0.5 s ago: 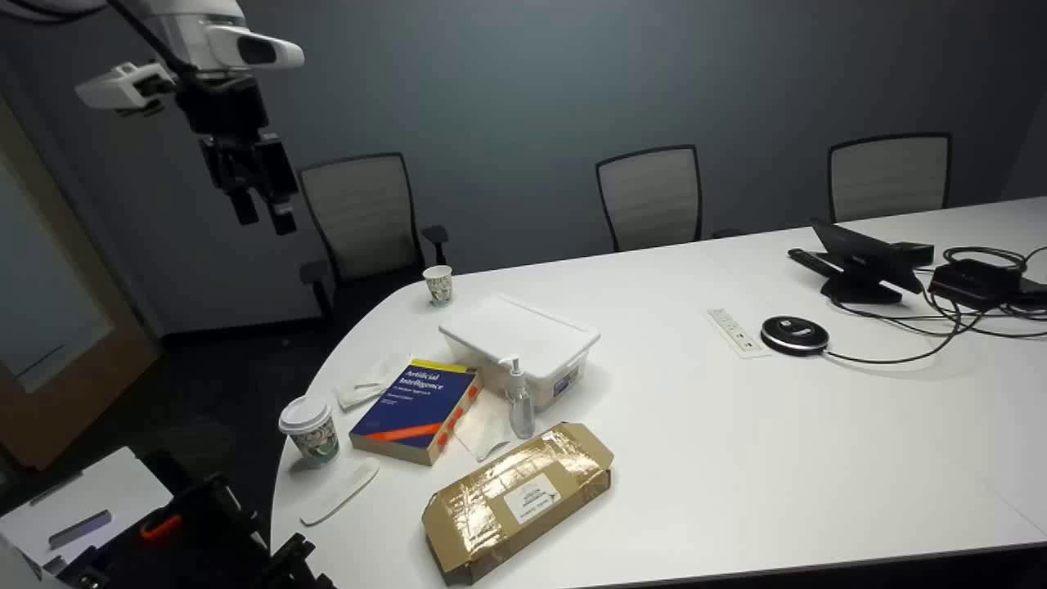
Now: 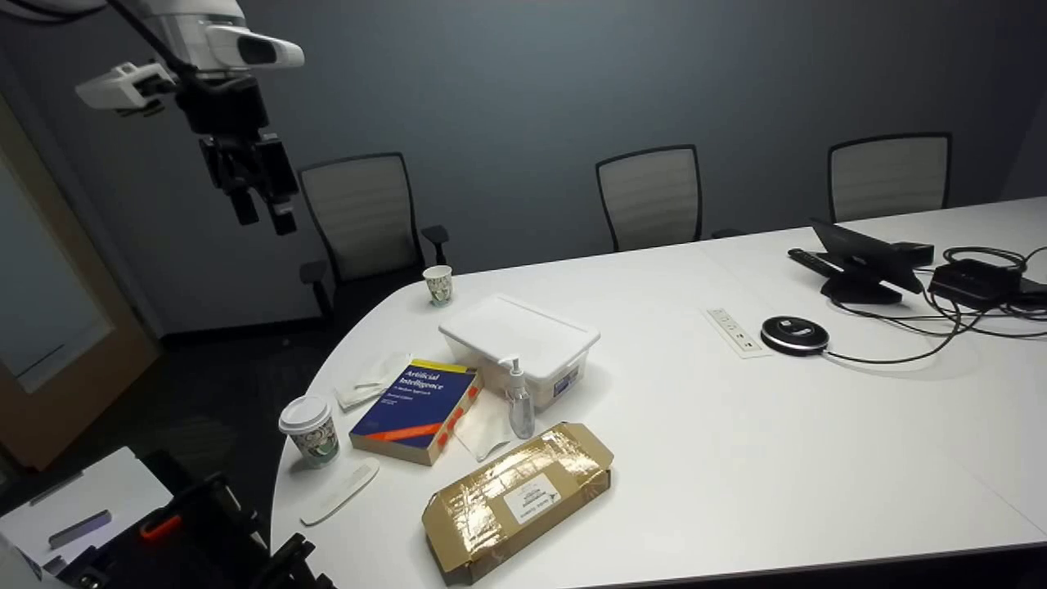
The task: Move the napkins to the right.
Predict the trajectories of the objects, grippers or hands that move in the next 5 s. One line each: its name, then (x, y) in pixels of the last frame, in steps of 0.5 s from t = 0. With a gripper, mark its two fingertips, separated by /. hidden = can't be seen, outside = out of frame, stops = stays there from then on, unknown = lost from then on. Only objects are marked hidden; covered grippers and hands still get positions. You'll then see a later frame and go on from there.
white paper napkins: (370, 383) (370, 383) (370, 383) (370, 383) (370, 383) (370, 383) (370, 383) (370, 384) (376, 378) (384, 355) (398, 316)
gripper: (290, 231)/(254, 222) (299, 241)/(263, 232) (346, 274)/(318, 262) (338, 301)/(321, 286) (343, 335)/(333, 316) (374, 378)/(366, 357) (380, 385)/(372, 364) (382, 395)/(376, 378) (384, 386)/(382, 381) (388, 363)/(387, 361) (397, 318)/(397, 316)

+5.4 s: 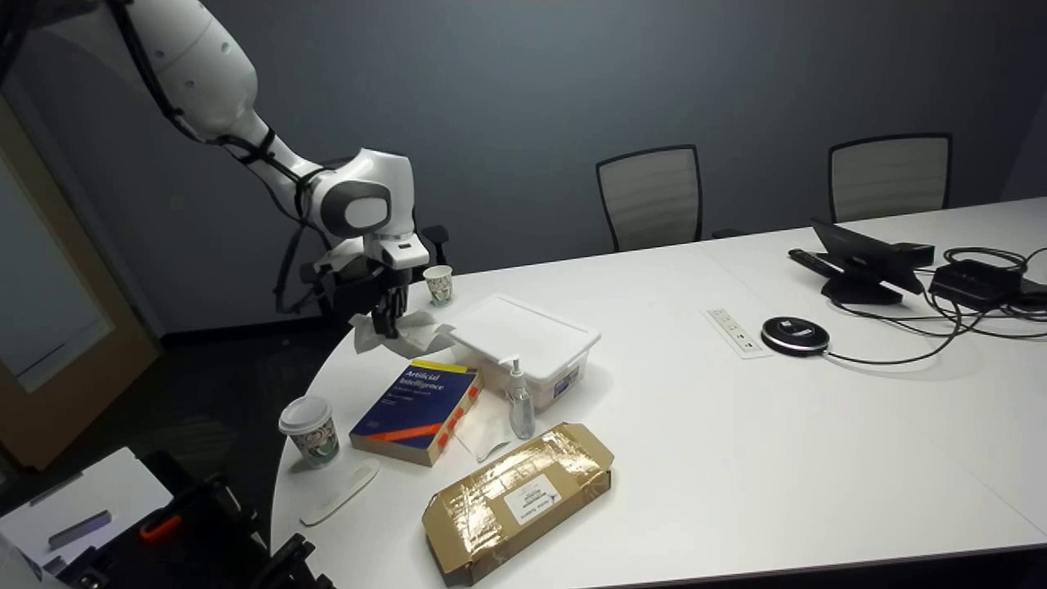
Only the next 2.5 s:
white paper napkins: (402, 337) (398, 408) (391, 447) (385, 486) (376, 506) (389, 493)
gripper: (394, 340)/(396, 337) (384, 406)/(388, 402) (370, 447)/(376, 442) (361, 476)/(367, 472) (361, 505)/(376, 493) (356, 459)/(384, 432)

